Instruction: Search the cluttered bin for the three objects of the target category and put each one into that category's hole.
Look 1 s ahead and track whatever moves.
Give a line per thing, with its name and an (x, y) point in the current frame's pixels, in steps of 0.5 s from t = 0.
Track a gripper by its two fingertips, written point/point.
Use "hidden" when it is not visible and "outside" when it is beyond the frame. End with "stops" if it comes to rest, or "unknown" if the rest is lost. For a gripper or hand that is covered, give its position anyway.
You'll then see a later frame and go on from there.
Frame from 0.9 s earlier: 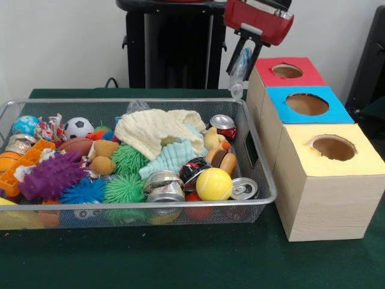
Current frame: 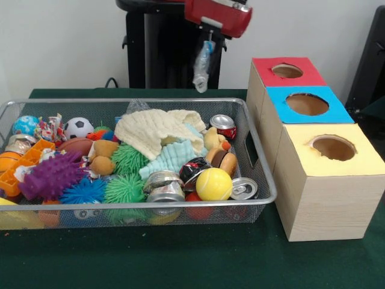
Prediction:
crushed clear plastic bottle: (203, 67) (254, 74) (267, 81)
gripper: (202, 68)/(199, 67) (258, 76)/(255, 75) (263, 83)/(260, 82)

